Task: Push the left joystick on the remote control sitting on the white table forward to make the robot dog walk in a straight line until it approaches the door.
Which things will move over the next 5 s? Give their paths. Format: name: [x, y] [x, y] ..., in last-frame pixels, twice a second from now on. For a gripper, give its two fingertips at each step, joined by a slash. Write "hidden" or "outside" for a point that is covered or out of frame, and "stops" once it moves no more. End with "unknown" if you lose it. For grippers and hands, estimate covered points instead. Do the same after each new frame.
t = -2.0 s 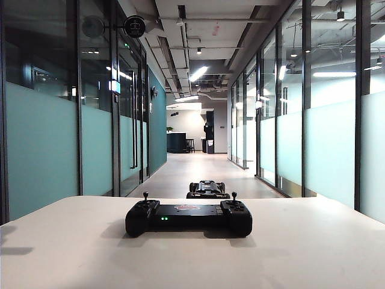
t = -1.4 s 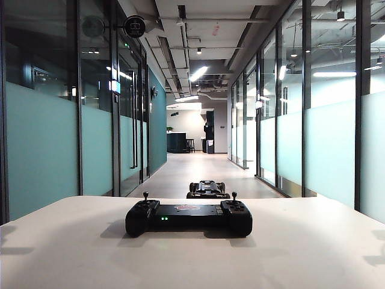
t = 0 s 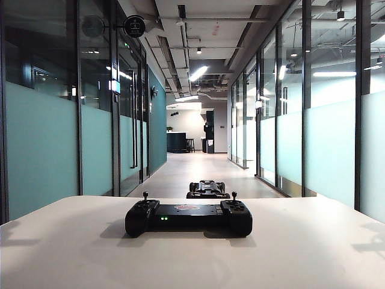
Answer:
robot's left gripper: outside outside [7, 60]/[7, 60] [54, 79]/[54, 79] [87, 89]/[87, 89] [99, 102]/[99, 102] [101, 116]/[101, 116] [112, 141]/[112, 141] [120, 141]/[120, 141] [122, 141]/[122, 141] [124, 140]/[124, 140]
robot's right gripper: outside outside outside [358, 68]/[358, 68] [340, 82]/[340, 82] [321, 107]/[321, 107] [276, 139]/[276, 139] [262, 166]/[262, 166] [248, 184]/[248, 184] [224, 184]/[261, 186] [222, 198]/[257, 201]

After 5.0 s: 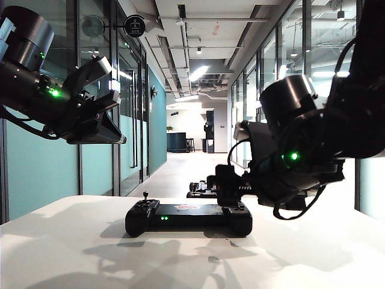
black remote control: [189, 217] [189, 217] [189, 217] [189, 217] [189, 218] [188, 219] [194, 218] [198, 216] [200, 215] stops
robot's left gripper: [124, 140]/[124, 140] [124, 140]/[124, 140] [125, 140]/[125, 140] [125, 140]/[125, 140] [125, 140]/[125, 140] [125, 140]/[125, 140] [126, 140]/[126, 140] [125, 140]/[125, 140] [126, 147]/[126, 147] [137, 164]/[137, 164] [151, 179]/[151, 179]
robot's right gripper: [222, 199]/[257, 201] [222, 205]/[256, 207] [222, 210]/[255, 213] [224, 217]/[257, 220] [220, 211]/[244, 214] [223, 212]/[242, 214] [228, 211]/[247, 212] [238, 208]/[257, 210] [236, 207]/[254, 208] [239, 206]/[258, 207] [240, 206]/[259, 207]

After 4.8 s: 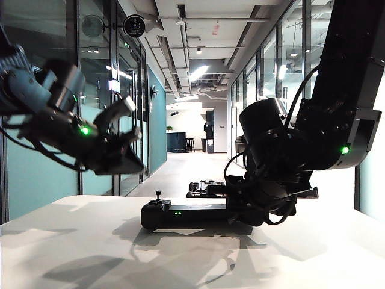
robot dog: [208, 190] [208, 190] [208, 190] [207, 190] [206, 189] [204, 188] [203, 186] [205, 181] [207, 178] [209, 174] [211, 170]
robot's left gripper: [147, 171]/[147, 171] [161, 184]/[161, 184] [166, 197]/[166, 197] [168, 194]/[168, 194] stops

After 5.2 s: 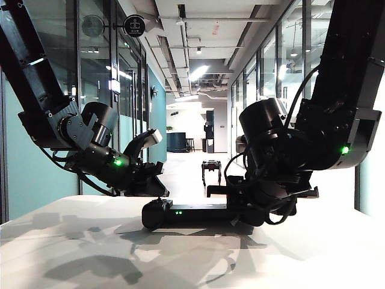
robot's left gripper: [167, 192]/[167, 192] [167, 192]/[167, 192] [167, 192]/[167, 192] [167, 193]/[167, 193] [148, 145]/[148, 145] [127, 81]/[127, 81] [108, 49]/[108, 49] [56, 22]/[56, 22] [10, 44]/[10, 44] outside outside
robot's right gripper: [241, 206]/[259, 207] [241, 206]/[259, 207] [241, 206]/[259, 207] [241, 206]/[259, 207] [240, 206]/[259, 207] [232, 192]/[262, 191] [265, 159]/[265, 159] [280, 118]/[280, 118] [282, 102]/[282, 102] [294, 99]/[294, 99] [317, 89]/[317, 89]

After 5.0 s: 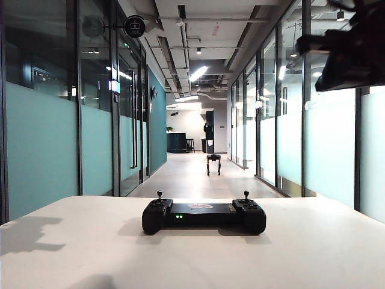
robot's right gripper: [317, 89]/[317, 89] [322, 112]/[322, 112] [366, 124]/[366, 124] outside outside outside outside outside stops

